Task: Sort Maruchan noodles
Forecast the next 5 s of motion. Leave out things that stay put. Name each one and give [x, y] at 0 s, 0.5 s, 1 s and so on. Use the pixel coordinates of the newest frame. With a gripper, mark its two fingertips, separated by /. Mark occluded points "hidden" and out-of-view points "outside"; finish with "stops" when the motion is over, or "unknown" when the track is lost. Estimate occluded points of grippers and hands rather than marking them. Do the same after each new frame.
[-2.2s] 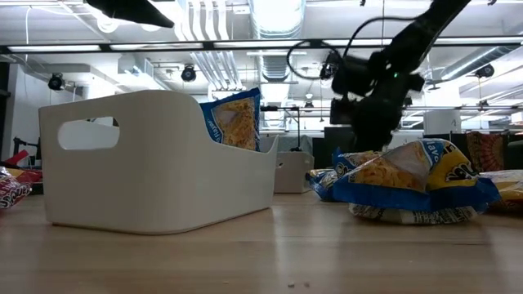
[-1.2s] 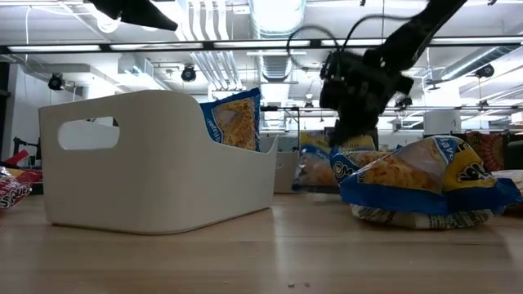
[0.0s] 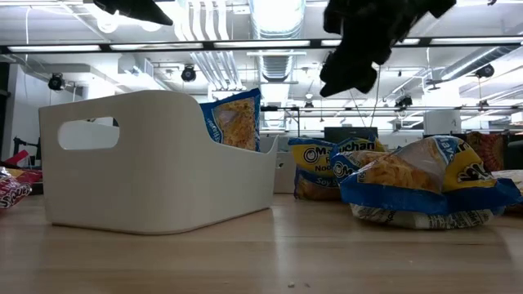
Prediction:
blue and yellow noodle packet: [337, 168] [337, 168] [337, 168] [338, 166] [330, 117] [306, 30] [261, 29] [212, 51] [217, 98] [211, 117] [204, 104]
robot's left gripper: [164, 20]/[171, 21] [164, 20]/[171, 22] [164, 21]/[171, 23] [164, 21]/[170, 22] [164, 20]/[170, 22] [161, 19]/[167, 21] [158, 19]/[164, 20] [147, 15]/[152, 14] stops
robot's right gripper: [319, 79]/[319, 93] [333, 128]/[333, 128] [333, 174]/[339, 165] [335, 174]/[335, 173] [324, 122]/[324, 122] [300, 25]/[300, 25] [235, 11]/[236, 12] [204, 50]/[204, 51] [201, 97]/[201, 98] [199, 117]/[200, 117] [190, 97]/[190, 98]

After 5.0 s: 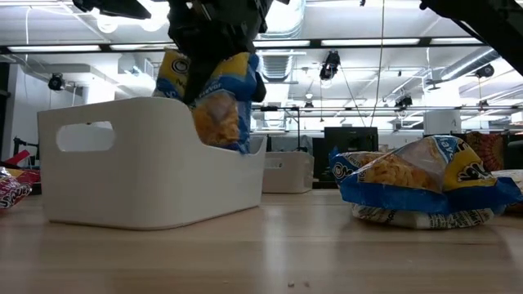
blue and yellow noodle packet: [204, 104] [203, 100] [207, 120] [204, 133] [204, 136] [204, 151] [203, 154] [198, 158] [194, 160] stops
robot's left gripper: [145, 16]/[150, 15] [145, 16]/[150, 15] [145, 16]/[150, 15] [145, 17]/[150, 16] [145, 17]/[150, 16] [145, 17]/[150, 16] [145, 17]/[150, 16] [146, 17]/[151, 16] [146, 17]/[151, 17] [153, 14]/[155, 10] [159, 18]/[163, 14]
robot's right gripper: [190, 97]/[190, 98] [186, 90]/[187, 90] [198, 120]/[198, 121] [192, 104]/[203, 115] [217, 90]/[220, 95] [221, 153]/[221, 153] [220, 89]/[220, 89] [203, 129]/[203, 130] [199, 117]/[199, 117] [251, 65]/[251, 65] [313, 98]/[313, 98]

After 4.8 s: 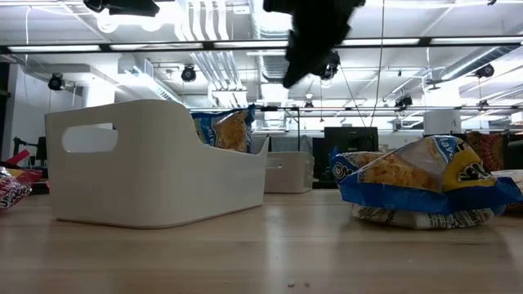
blue and yellow noodle packet: hidden hidden hidden hidden hidden hidden [366, 169] [338, 143] [268, 112] [199, 80] [169, 120]
robot's left gripper: [156, 14]/[159, 11] [168, 29]/[172, 25] [184, 24]/[190, 18] [190, 19]/[196, 12] [191, 18]/[196, 12] [191, 19]/[196, 11] [190, 20]/[196, 12] [189, 20]/[194, 13] [175, 9]/[179, 0] stops
robot's right gripper: [287, 82]/[287, 82] [340, 110]/[340, 110] [370, 98]/[370, 99] [411, 107]/[399, 125] [397, 143]/[386, 159] [376, 171]/[370, 186] [351, 167]/[351, 169] [324, 120]/[324, 120] [279, 51]/[279, 52] [200, 66]/[200, 67] [163, 106]/[164, 107]

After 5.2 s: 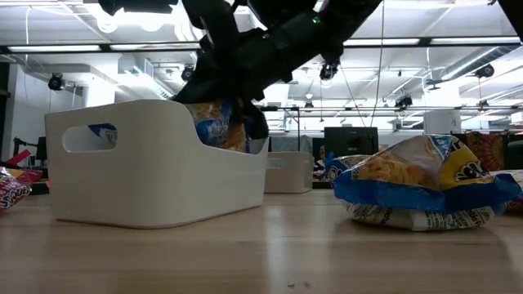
blue and yellow noodle packet: [159, 133] [159, 132] [159, 135] [159, 143] [159, 147] stops
robot's left gripper: [172, 10]/[176, 2] [179, 11]/outside [185, 60]/[183, 58] [198, 130]/[198, 130] [201, 103]/[201, 103] [182, 90]/[182, 90] [171, 128]/[171, 128] [183, 103]/[183, 103] [186, 115]/[186, 115] [187, 9]/[187, 9] [187, 4]/[187, 4]
robot's right gripper: [166, 109]/[170, 115] [206, 47]/[211, 62] [255, 2]/[255, 6] outside outside outside outside outside [335, 6]/[335, 6] [347, 92]/[347, 92] [399, 134]/[400, 134]

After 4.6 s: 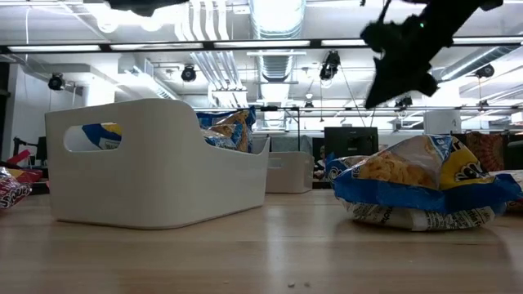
red-orange noodle packet: hidden hidden hidden hidden [361, 172] [351, 161] [335, 142] [319, 132] [305, 135] [290, 138] [287, 141]
robot's left gripper: outside [186, 7]/[186, 7] [186, 21]/[186, 21] [184, 19]/[184, 19] [184, 21]/[184, 21] [182, 20]/[182, 20] [175, 18]/[175, 18] stops
robot's right gripper: [366, 110]/[366, 110] [395, 135]/[401, 137] [387, 174]/[408, 174] [394, 202]/[406, 197] [375, 179]/[376, 179] [331, 130]/[331, 130] [319, 116]/[319, 116] [319, 117]/[320, 117] [295, 100]/[295, 100] [284, 112]/[284, 112] [291, 128]/[291, 129]

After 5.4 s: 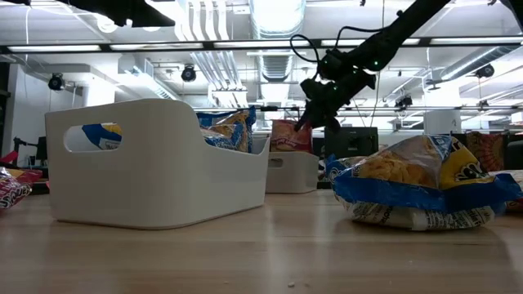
red-orange noodle packet: [291, 144] [293, 146] [294, 153] [289, 170] stops
robot's left gripper: [174, 22]/[174, 22] [174, 22]/[174, 22] [174, 22]/[174, 22] [174, 23]/[174, 23] [178, 37]/[178, 37] [168, 94]/[168, 94] [94, 141]/[94, 140] [100, 149]/[92, 150] [97, 162]/[86, 167] [94, 152]/[104, 150] [88, 184]/[103, 183]
robot's right gripper: [294, 130]/[294, 131] [296, 132]/[296, 132] [300, 137]/[301, 139] [306, 137]/[312, 139] [297, 108]/[300, 112] [314, 97]/[314, 100] [323, 74]/[323, 78] stops

